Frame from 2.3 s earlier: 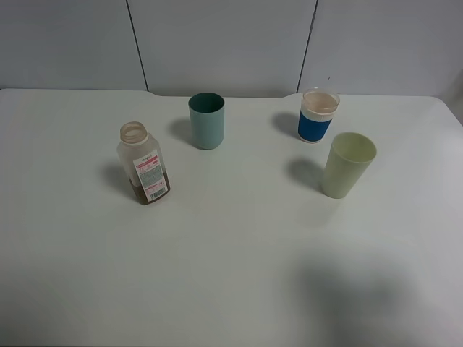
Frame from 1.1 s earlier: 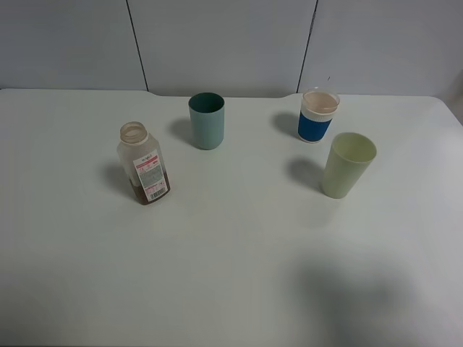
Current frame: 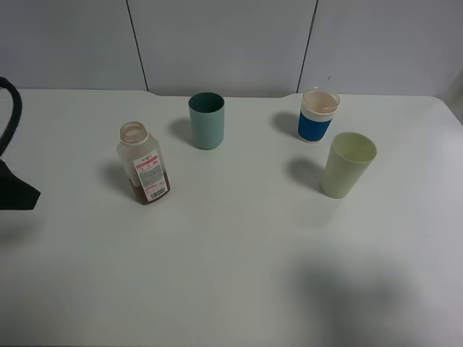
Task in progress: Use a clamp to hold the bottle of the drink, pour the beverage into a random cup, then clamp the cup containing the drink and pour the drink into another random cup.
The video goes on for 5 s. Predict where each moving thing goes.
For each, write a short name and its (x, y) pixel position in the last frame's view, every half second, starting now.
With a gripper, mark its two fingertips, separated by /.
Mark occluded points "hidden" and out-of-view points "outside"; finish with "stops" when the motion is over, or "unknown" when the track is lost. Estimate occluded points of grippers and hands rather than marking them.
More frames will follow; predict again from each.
clear plastic drink bottle: (144, 165) (144, 165) (144, 165) (144, 165) (144, 165) (144, 165) (144, 165) (148, 166) (136, 157) (108, 135) (115, 108)
black robot gripper: (40, 192)/(0, 155) (100, 195)/(49, 154) (121, 194)/(70, 155) (132, 192)/(83, 157) (145, 190)/(97, 159) (163, 189)/(114, 159) (174, 187)/(125, 158) (168, 179)/(135, 161) (149, 166)/(126, 155) (124, 141)/(99, 133) (129, 117)/(106, 105)

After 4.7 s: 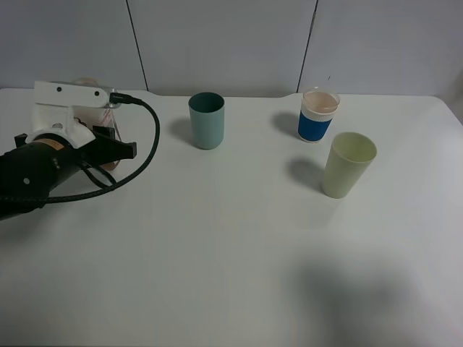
clear plastic drink bottle: (97, 125) (125, 99) hidden hidden hidden (284, 81) (297, 84) (308, 85) (315, 80) (321, 75) (322, 71)
black robot gripper: (114, 129)/(88, 124) (137, 111)/(116, 94) (171, 89)/(149, 69) (214, 78)/(195, 58) (259, 83)/(247, 60) (283, 90)/(278, 64) (295, 93)/(293, 66) (306, 94)/(306, 67) (310, 89)/(312, 61) (314, 84)/(318, 56) (315, 80)/(320, 52)

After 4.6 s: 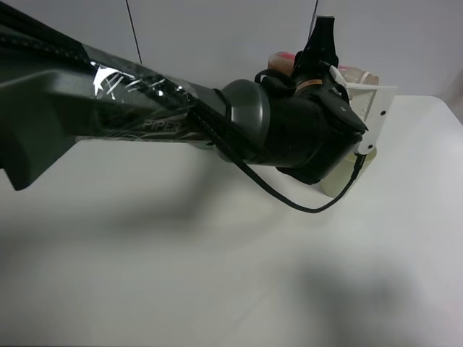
clear plastic drink bottle: (323, 74) (322, 70) (321, 67) (321, 63) (323, 61) (325, 58) (327, 55) (329, 53) (330, 51) (332, 48) (333, 44)
black robot gripper: (315, 82)/(320, 55) (315, 79)/(320, 51) (314, 75)/(320, 48) (314, 72)/(321, 45) (315, 70)/(323, 43) (316, 68)/(326, 40) (317, 65)/(329, 38) (318, 63)/(331, 36) (320, 61)/(333, 34) (321, 57)/(335, 31) (322, 54)/(338, 27)

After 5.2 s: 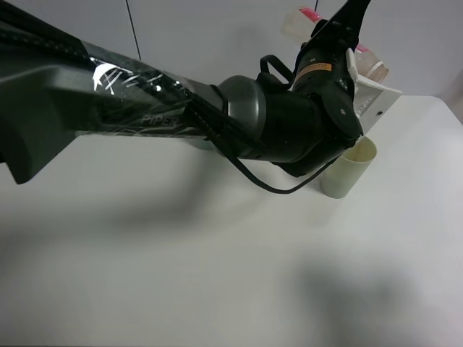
clear plastic drink bottle: (333, 43) (342, 36) (349, 31) (356, 33) (336, 33) (296, 33) (253, 38) (202, 43) (136, 70) (95, 95) (99, 111)
black robot gripper: (322, 52)/(339, 27) (329, 44)/(348, 20) (336, 38)/(357, 16) (343, 39)/(363, 17) (335, 41)/(342, 20) (316, 44)/(298, 24) (278, 45)/(249, 27) (224, 51)/(194, 36) (154, 78)/(125, 68) (111, 105)/(84, 96) (114, 121)/(89, 111)

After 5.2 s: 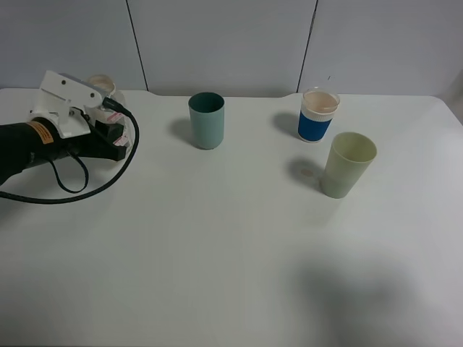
clear plastic drink bottle: (111, 119) (119, 131) (127, 138) stops
black robot gripper: (124, 127)/(100, 117) (133, 138)/(110, 128) (140, 145)/(116, 134) (141, 146)/(118, 135) (147, 149)/(115, 133) (154, 148)/(104, 124) (133, 123)/(82, 103) (89, 96)/(38, 79) (55, 72)/(2, 58) outside outside

